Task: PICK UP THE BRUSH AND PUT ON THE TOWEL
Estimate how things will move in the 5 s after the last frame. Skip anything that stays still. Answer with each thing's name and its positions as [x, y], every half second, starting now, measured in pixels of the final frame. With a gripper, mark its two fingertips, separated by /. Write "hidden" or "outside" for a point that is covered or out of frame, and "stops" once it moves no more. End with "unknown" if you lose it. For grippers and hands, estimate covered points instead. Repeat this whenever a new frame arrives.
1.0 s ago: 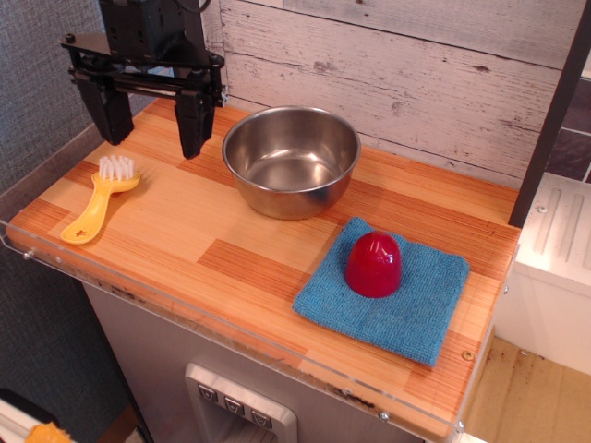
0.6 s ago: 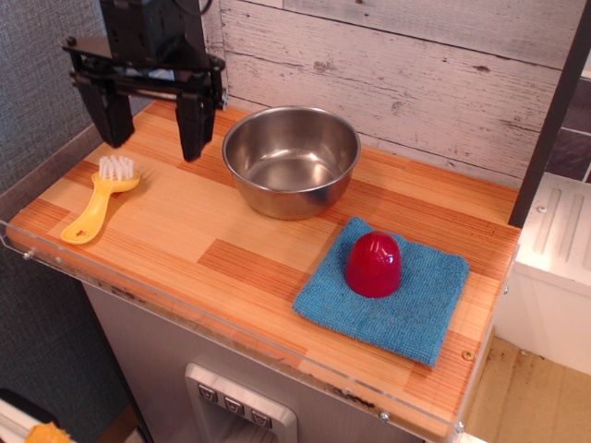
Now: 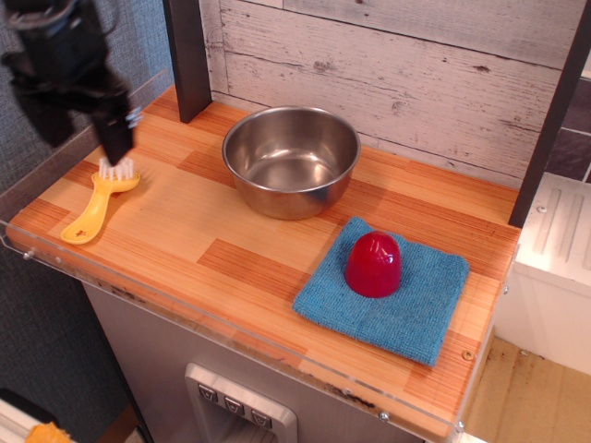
yellow brush: [100, 198] [100, 198] [94, 196] [84, 189] [100, 158] [120, 97] [272, 90] [375, 124] [389, 131] [373, 195] [370, 214]
black robot gripper: [58, 144]/[116, 162] [47, 169]/[106, 178] [51, 190]/[111, 195] [64, 202]/[114, 208] [85, 173]/[116, 178] [103, 112]/[135, 117] [255, 106]/[287, 111] [356, 135]/[387, 148] [370, 144]/[402, 158] [355, 136]/[407, 152] [344, 138]/[405, 153]

